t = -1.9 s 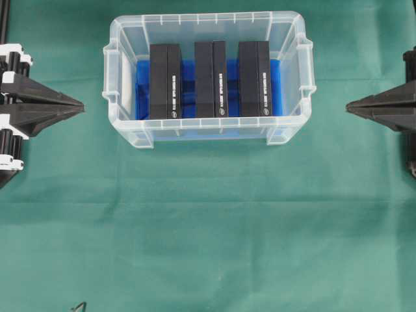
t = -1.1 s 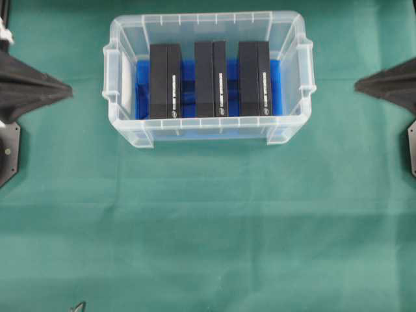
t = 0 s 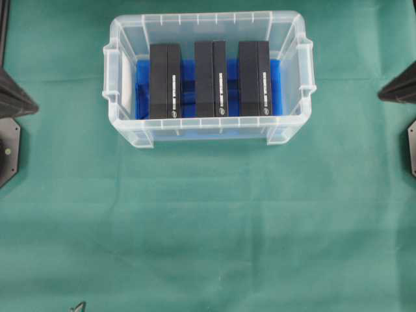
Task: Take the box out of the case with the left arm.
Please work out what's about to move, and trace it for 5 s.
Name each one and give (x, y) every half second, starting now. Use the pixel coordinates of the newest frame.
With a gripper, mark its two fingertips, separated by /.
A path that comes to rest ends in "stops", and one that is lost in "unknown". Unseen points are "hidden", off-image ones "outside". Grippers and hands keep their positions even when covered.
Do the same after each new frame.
robot's left gripper: (30, 108)/(30, 113) (8, 118)/(9, 123) (8, 119)/(10, 123) (3, 115)/(7, 116) (5, 72)/(10, 72) (0, 41)/(5, 41) outside/(20, 42) outside/(30, 42) outside/(31, 42) (6, 52)/(61, 50) (70, 42)/(127, 42)
robot's right gripper: (388, 102)/(388, 99) outside outside outside stops

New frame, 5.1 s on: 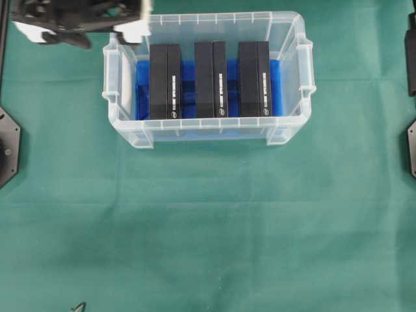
robot's left gripper: (83, 41)/(140, 42) (154, 41)/(210, 44) (192, 41)/(248, 44) (192, 42)/(248, 45) (192, 41)/(247, 45) (192, 41)/(247, 45) (191, 42)/(246, 46) (188, 54)/(240, 58) (191, 66)/(240, 69) (191, 72)/(238, 74) (191, 78)/(237, 78)

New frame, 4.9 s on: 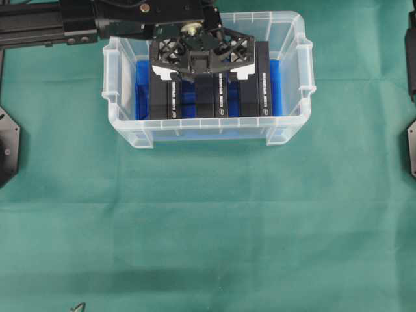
black camera box: (211, 86) (212, 86) (211, 86) (213, 85) (213, 80) (217, 62) (214, 50) (213, 48) (213, 48) (213, 57) (215, 100)
robot's left gripper: (191, 77)/(237, 77) (193, 82)/(238, 82) (192, 83)/(235, 84) (202, 83)/(234, 83) (198, 80)/(231, 79) (203, 55)/(240, 54) (195, 34)/(237, 31) (194, 34)/(236, 31) (194, 34)/(236, 31) (194, 34)/(236, 31) (199, 66)/(241, 65)

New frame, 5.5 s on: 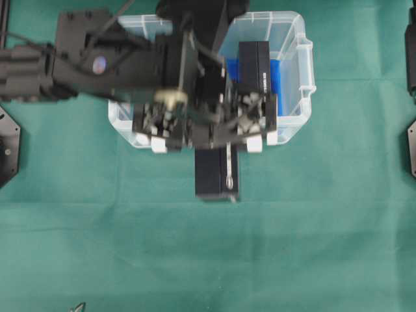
black camera box: (217, 143) (209, 187) (207, 184) (201, 191) (197, 199) (201, 200) (204, 202) stops
robot's left gripper: (198, 136)/(241, 136) (190, 187)/(235, 187) (188, 183)/(231, 183) (183, 188)/(220, 188) (183, 202)/(215, 201) (189, 203)/(220, 205) (182, 203)/(226, 205) (185, 200)/(231, 204) (188, 192)/(240, 198) (177, 189)/(231, 195) (114, 188)/(167, 194)

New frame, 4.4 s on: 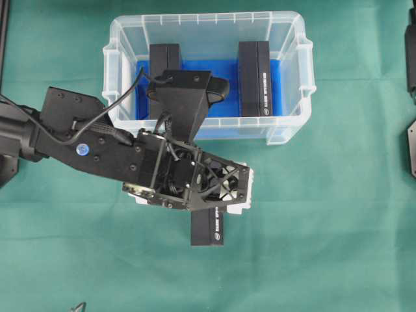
robot's left gripper: (180, 188)/(234, 194) (129, 190)/(183, 196) (54, 175)/(105, 182) (37, 169)/(87, 175) (47, 117)/(96, 120) (45, 62)/(94, 64) (45, 63)/(94, 64) (46, 67)/(95, 68) (90, 63)/(140, 65) (142, 62)/(193, 65) (141, 62)/(192, 66)

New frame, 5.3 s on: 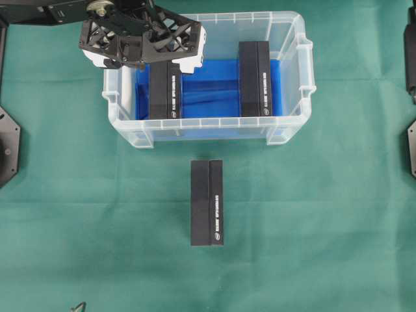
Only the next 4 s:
robot's left gripper: (139, 63)/(190, 67) (139, 63)/(189, 66) (140, 63)/(191, 67) (137, 69)/(186, 72) (142, 78)/(189, 80) (143, 83)/(188, 84) (143, 87)/(187, 87) (148, 89)/(191, 89) (153, 90)/(188, 90)

